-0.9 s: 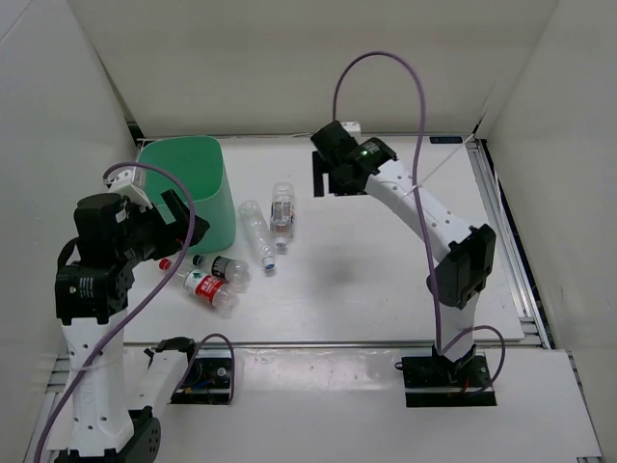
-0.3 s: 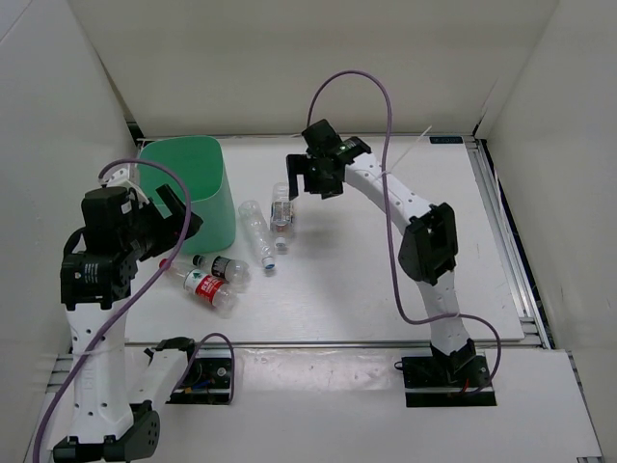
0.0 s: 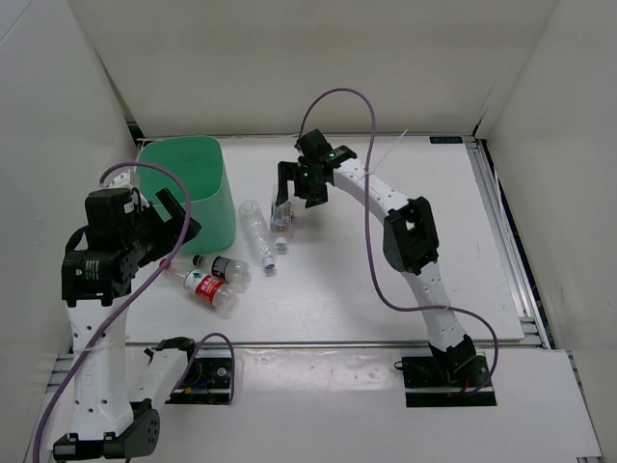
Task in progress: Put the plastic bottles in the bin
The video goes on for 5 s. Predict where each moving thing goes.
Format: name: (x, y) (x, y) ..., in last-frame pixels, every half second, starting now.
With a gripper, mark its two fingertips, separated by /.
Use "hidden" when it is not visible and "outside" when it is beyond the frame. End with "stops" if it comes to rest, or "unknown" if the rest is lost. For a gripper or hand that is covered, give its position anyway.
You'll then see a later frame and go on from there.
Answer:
clear labelled bottle with white cap: (282, 215) (283, 213) (268, 137) (188, 142) (182, 198) (182, 203) stops
clear bottle with blue cap: (257, 234) (256, 234) (257, 234) (256, 234) (257, 234) (256, 234) (255, 236) (273, 223) (251, 175) (205, 136) (201, 190)
robot's left gripper: (166, 244)/(198, 226) (159, 231)/(192, 213) (132, 227)/(169, 210) (128, 223)/(167, 205) (128, 226)/(168, 210) (126, 258)/(157, 236) (121, 272)/(147, 244) (119, 276)/(144, 247) (134, 280)/(158, 253) (134, 280)/(166, 259) (165, 271)/(195, 250)
robot's right gripper: (278, 205)/(305, 206) (273, 215)/(290, 219) (265, 146)/(282, 150) (176, 147)/(200, 134) (227, 127)/(262, 118) (265, 211)/(287, 213) (250, 237)/(269, 242) (265, 242)/(275, 246) (221, 142)/(235, 142) (201, 152)/(218, 146) (200, 132)/(238, 113)

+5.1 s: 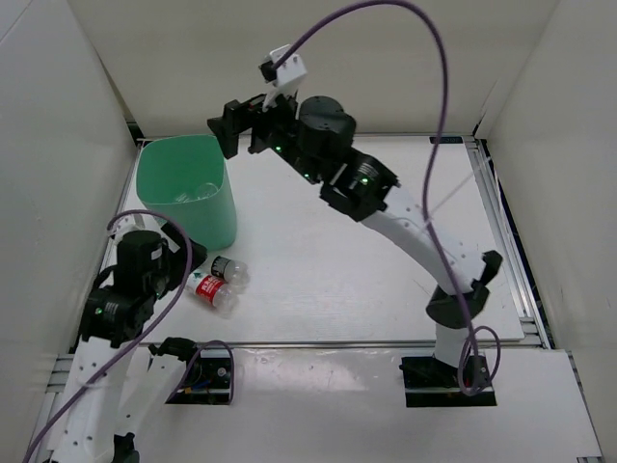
bottle with red label and cap: (202, 285) (202, 285) (198, 285) (165, 250) (147, 200) (183, 179) (195, 190) stops
small bottle with black label: (223, 268) (223, 268) (223, 268) (223, 268) (223, 268) (223, 268) (223, 268) (223, 268) (223, 268) (205, 245) (161, 186)
robot's left gripper: (177, 272)/(203, 249) (202, 288)/(220, 261) (204, 305)/(218, 279) (198, 289)/(206, 268) (133, 168)/(153, 150) (146, 171)/(181, 151) (214, 256)/(231, 234) (229, 277)/(240, 251) (223, 285)/(235, 258) (221, 275)/(230, 254) (165, 228)/(176, 205)
robot's right gripper: (209, 121)/(250, 101) (250, 182)/(286, 158) (286, 185)/(325, 161) (292, 194)/(330, 171) (282, 201)/(319, 177) (285, 193)/(322, 169) (297, 198)/(335, 176) (299, 207)/(336, 184) (308, 208)/(345, 183) (313, 204)/(349, 180) (302, 211)/(336, 188)

